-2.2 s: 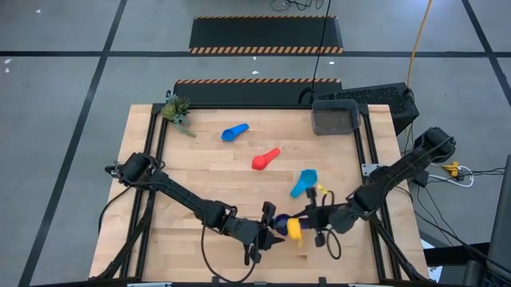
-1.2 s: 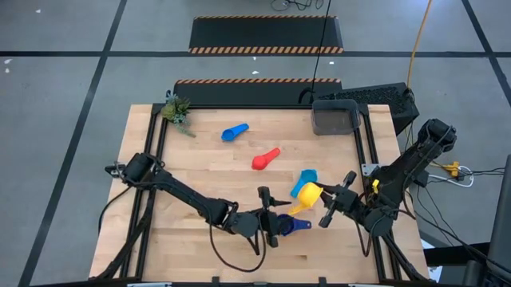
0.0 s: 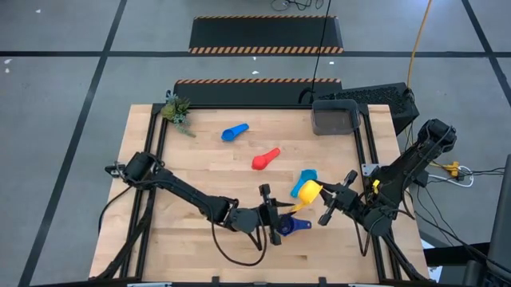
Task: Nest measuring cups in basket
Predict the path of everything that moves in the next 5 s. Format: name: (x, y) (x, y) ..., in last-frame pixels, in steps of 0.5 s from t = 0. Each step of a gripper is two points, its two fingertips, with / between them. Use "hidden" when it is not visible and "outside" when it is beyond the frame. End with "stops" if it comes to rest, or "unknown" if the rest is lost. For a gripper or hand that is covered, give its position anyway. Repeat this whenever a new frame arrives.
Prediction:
yellow measuring cup: (307, 195) (301, 191) (295, 188) (295, 199) (301, 203) (302, 199) (299, 198) (291, 208) (292, 232) (302, 253) (307, 262)
robot's left gripper: (295, 206)/(296, 212) (292, 208)/(292, 208) (280, 205)/(280, 206) (282, 216)/(282, 216) (289, 217)/(289, 218) (291, 214)/(291, 214) (290, 207)/(291, 215) (269, 217)/(268, 230) (267, 226)/(266, 235) (277, 247)/(274, 251) (285, 264)/(282, 264)
robot's right gripper: (313, 182)/(313, 182) (314, 184)/(314, 183) (313, 198)/(318, 186) (305, 220)/(302, 204) (299, 218)/(295, 205) (297, 213)/(295, 207) (295, 208)/(295, 208) (296, 224)/(296, 224) (304, 245)/(304, 245) (318, 260)/(318, 260) (323, 267)/(323, 267)

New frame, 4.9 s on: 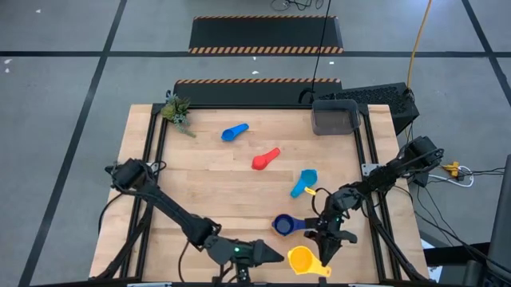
yellow measuring cup: (307, 261) (307, 262) (307, 262) (307, 261) (307, 261) (307, 258) (307, 254) (303, 240) (298, 233) (293, 227) (286, 231)
robot's left gripper: (284, 261)/(282, 262) (288, 261)/(286, 261) (291, 257)/(288, 258) (290, 258)/(288, 259) (289, 259)/(289, 259) (290, 255)/(290, 255) (290, 254)/(290, 254) (287, 255)/(286, 255) (287, 251)/(287, 251) (286, 239)/(286, 239) (284, 230)/(284, 230)
robot's right gripper: (323, 267)/(323, 267) (323, 267)/(323, 267) (321, 267)/(321, 267) (321, 266)/(321, 266) (320, 265)/(320, 265) (316, 262)/(312, 261) (318, 258)/(311, 255) (315, 242)/(306, 236) (312, 238)/(304, 232) (303, 230)/(299, 222) (296, 224)/(296, 223)

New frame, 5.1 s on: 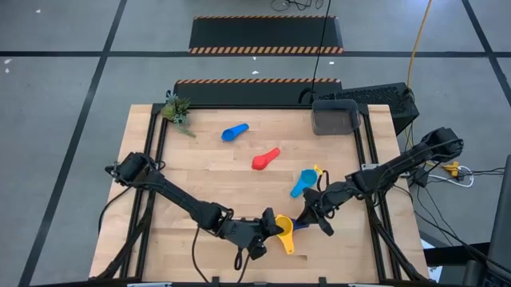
yellow measuring cup: (285, 231) (284, 231) (284, 231) (284, 231) (283, 231) (283, 231) (283, 231) (282, 231) (280, 232) (282, 238) (289, 247)
robot's left gripper: (283, 230)/(283, 230) (277, 226)/(277, 226) (278, 224)/(278, 224) (277, 224)/(277, 224) (263, 227)/(263, 228) (246, 223)/(246, 223) (243, 220)/(243, 220) (246, 221)/(245, 221) (246, 221)/(245, 221) (252, 218)/(252, 219) (262, 220)/(261, 230)
robot's right gripper: (296, 223)/(295, 223) (301, 237)/(300, 233) (290, 262)/(289, 252) (293, 263)/(294, 252) (299, 266)/(302, 254) (293, 264)/(297, 254) (291, 256)/(295, 246) (285, 255)/(288, 245) (286, 252)/(286, 252) (293, 255)/(293, 255) (313, 267)/(313, 267)

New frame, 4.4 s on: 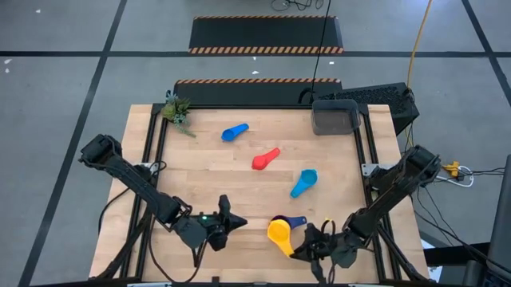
yellow measuring cup: (280, 236) (287, 245) (294, 255) (296, 254) (294, 253) (294, 254) (294, 252) (294, 250) (294, 249) (293, 245) (293, 240)
robot's left gripper: (248, 221)/(248, 222) (260, 218)/(259, 227) (273, 235)/(271, 240) (270, 248)/(269, 248) (275, 247)/(272, 247) (276, 247)/(273, 248) (277, 247)/(275, 247) (277, 246)/(276, 246) (276, 245)/(276, 246) (277, 242)/(276, 242) (276, 238)/(276, 238)
robot's right gripper: (290, 255)/(290, 255) (310, 266)/(310, 266) (321, 272)/(321, 272) (320, 259)/(320, 259) (315, 263)/(315, 263) (314, 261)/(314, 261) (313, 259)/(313, 259) (313, 259)/(313, 259) (311, 257)/(310, 257) (306, 254)/(301, 252) (304, 244)/(297, 236)

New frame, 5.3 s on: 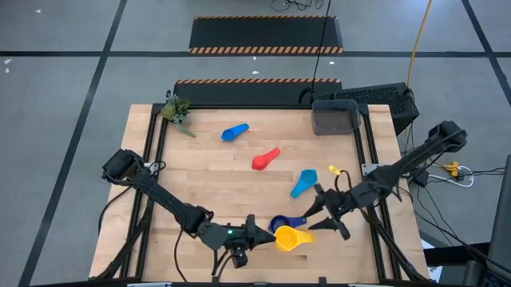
yellow measuring cup: (292, 238) (291, 226) (289, 220) (287, 210) (293, 214) (298, 218) (302, 221) (304, 220) (304, 222) (306, 230) (295, 235)
robot's left gripper: (276, 239)/(276, 239) (275, 228)/(275, 228) (274, 223)/(274, 223) (272, 215)/(272, 215) (278, 216)/(278, 216) (280, 223)/(280, 223) (282, 226)/(282, 226) (284, 225)/(284, 225) (277, 211)/(280, 218) (262, 193)/(269, 204) (264, 193)/(269, 201)
robot's right gripper: (308, 228)/(303, 217) (313, 225)/(309, 214) (312, 221)/(308, 209) (317, 216)/(315, 206) (316, 210)/(315, 202) (317, 212)/(317, 203) (323, 218)/(322, 211) (322, 214)/(322, 214) (323, 209)/(323, 209) (321, 223)/(321, 223) (308, 233)/(308, 233)

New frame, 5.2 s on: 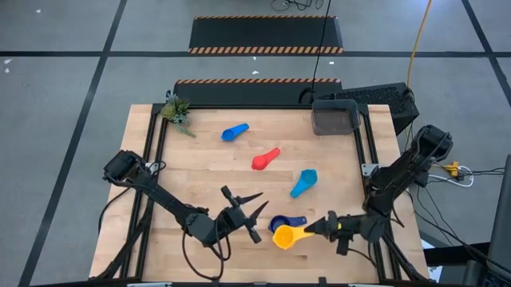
yellow measuring cup: (291, 236) (291, 224) (287, 225) (284, 224) stops
robot's right gripper: (305, 230)/(305, 230) (306, 217)/(306, 217) (300, 218)/(300, 218) (297, 217)/(297, 217) (295, 219)/(295, 218) (295, 220)/(295, 217) (296, 223)/(294, 219) (299, 224)/(295, 219) (299, 216)/(295, 208) (299, 214)/(296, 210) (297, 211)/(295, 207)

